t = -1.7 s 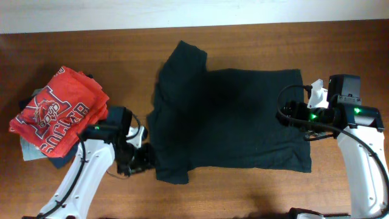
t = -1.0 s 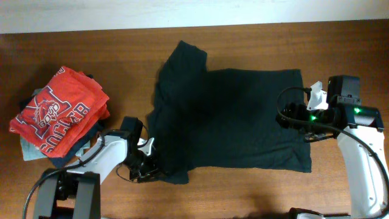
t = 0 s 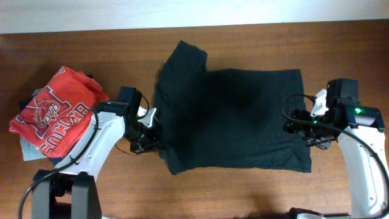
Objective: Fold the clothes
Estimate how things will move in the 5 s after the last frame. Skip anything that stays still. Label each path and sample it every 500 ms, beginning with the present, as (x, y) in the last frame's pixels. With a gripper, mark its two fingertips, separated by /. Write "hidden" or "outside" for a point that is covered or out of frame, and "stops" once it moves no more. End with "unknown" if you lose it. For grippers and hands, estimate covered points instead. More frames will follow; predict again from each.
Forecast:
dark green T-shirt: (225, 116) (225, 116) (225, 116) (225, 116) (225, 114) (226, 111) (226, 105) (225, 102) stops
robot's left gripper: (166, 149)/(166, 149) (164, 147)/(164, 147) (164, 147)/(164, 147) (163, 147)/(163, 147) (162, 150)/(162, 150) (159, 138)/(159, 138) (158, 128)/(158, 128) (157, 122)/(157, 122) (155, 112)/(159, 112) (143, 107)/(163, 109) (167, 116)/(170, 118)
robot's right gripper: (285, 127)/(305, 137) (292, 141)/(311, 155) (289, 161)/(303, 175) (287, 162)/(294, 171) (292, 167)/(292, 167) (295, 162)/(295, 162) (300, 146)/(300, 146) (295, 132)/(297, 133) (290, 117)/(299, 124) (285, 116)/(296, 127) (281, 118)/(287, 124)

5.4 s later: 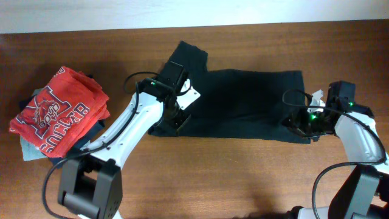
dark green T-shirt: (225, 101) (225, 101) (225, 101) (225, 101) (225, 101) (225, 101) (225, 101) (226, 102) (228, 104) (230, 107) (232, 109)
robot's left gripper: (177, 119)/(179, 121) (177, 120)/(179, 122) (163, 59)/(180, 67) (170, 47)/(185, 53) (176, 49)/(187, 53) (176, 56)/(187, 60) (180, 57)/(183, 58) (180, 50)/(180, 50) (178, 63)/(178, 63) (182, 89)/(182, 89) (181, 94)/(181, 94)
robot's right gripper: (283, 123)/(289, 128) (288, 124)/(291, 125) (303, 76)/(313, 82) (305, 71)/(316, 77) (302, 78)/(313, 85) (302, 85)/(310, 90) (302, 88)/(309, 93) (302, 89)/(309, 93) (304, 87)/(311, 91) (306, 87)/(314, 92) (300, 81)/(309, 86)

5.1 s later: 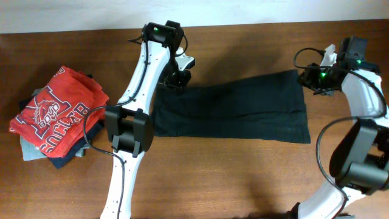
dark green T-shirt: (233, 109) (233, 109) (233, 110) (233, 113) (235, 114) (235, 114) (235, 114) (235, 114) (235, 114) (234, 115) (232, 117)
robot's left gripper: (181, 95)/(181, 95) (181, 94)/(181, 94) (178, 96)/(178, 96) (174, 94)/(174, 94) (174, 104)/(174, 104) (174, 104)/(174, 104) (175, 103)/(175, 103) (175, 102)/(175, 102) (176, 100)/(176, 100) (174, 103)/(174, 103) (172, 103)/(172, 103)
robot's right gripper: (298, 78)/(307, 83) (294, 68)/(305, 72) (292, 71)/(302, 75) (291, 75)/(301, 79) (290, 73)/(302, 77) (279, 69)/(291, 71) (278, 74)/(286, 76) (282, 78)/(282, 78) (307, 76)/(307, 76) (306, 84)/(306, 84) (310, 100)/(310, 100)

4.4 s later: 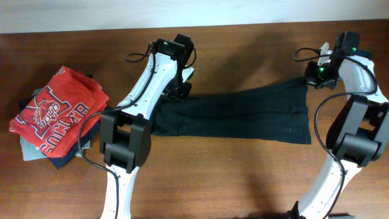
dark green T-shirt: (234, 115) (232, 117) (230, 119) (230, 118) (229, 118) (229, 118) (229, 118) (229, 118) (230, 118) (231, 118) (227, 119)
robot's left gripper: (174, 102)/(174, 102) (172, 103)/(172, 103) (171, 104)/(172, 104) (161, 93)/(166, 95) (102, 63)/(109, 64) (68, 72)/(86, 71) (121, 94)/(150, 93) (144, 108)/(165, 107) (149, 112)/(167, 108) (165, 117)/(178, 115) (169, 122)/(170, 122)
robot's right gripper: (305, 82)/(306, 82) (308, 98)/(308, 98) (309, 103)/(322, 108) (303, 100)/(315, 105) (318, 71)/(335, 76) (315, 78)/(347, 86) (299, 97)/(328, 107) (296, 103)/(323, 113) stops

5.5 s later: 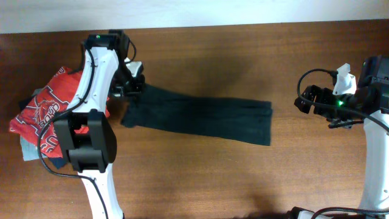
dark green T-shirt: (198, 115) (209, 116) (219, 117) (223, 117) (228, 118) (230, 119) stops
robot's left gripper: (139, 103)/(140, 103) (163, 92)/(164, 92) (196, 97)/(196, 97) (222, 108)/(223, 108) (238, 113)/(242, 115) (234, 109)/(247, 120) (196, 85)/(208, 91) (205, 101)/(212, 105) (206, 105)/(213, 109) stops
robot's right gripper: (296, 102)/(323, 113) (296, 102)/(323, 114) (295, 104)/(322, 116) (295, 104)/(322, 116) (295, 104)/(321, 116) (294, 104)/(321, 116) (280, 113)/(304, 121) (246, 118)/(268, 123) (249, 133)/(258, 136) (257, 126)/(260, 128) (232, 117)/(232, 117)

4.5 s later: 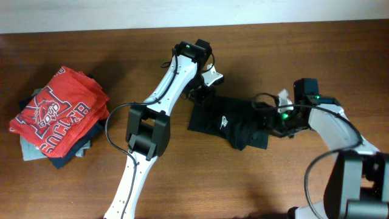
dark green T-shirt: (230, 120) (230, 121) (230, 121) (230, 121) (230, 121) (233, 119) (243, 123) stops
robot's left gripper: (204, 106)/(211, 109) (204, 106)/(211, 109) (204, 106)/(210, 110) (203, 107)/(210, 110) (197, 115)/(205, 118) (193, 115)/(200, 119) (177, 114)/(184, 117) (198, 79)/(205, 81) (217, 97)/(221, 101) (206, 98)/(208, 100) (183, 93)/(199, 101)
robot's right gripper: (257, 126)/(260, 128) (232, 117)/(232, 117) (264, 134)/(264, 134) (261, 128)/(261, 128) (246, 138)/(246, 138) (261, 140)/(261, 140) (273, 136)/(273, 136) (259, 111)/(261, 111) (262, 113)/(263, 113) (275, 116)/(275, 116) (257, 112)/(266, 115)

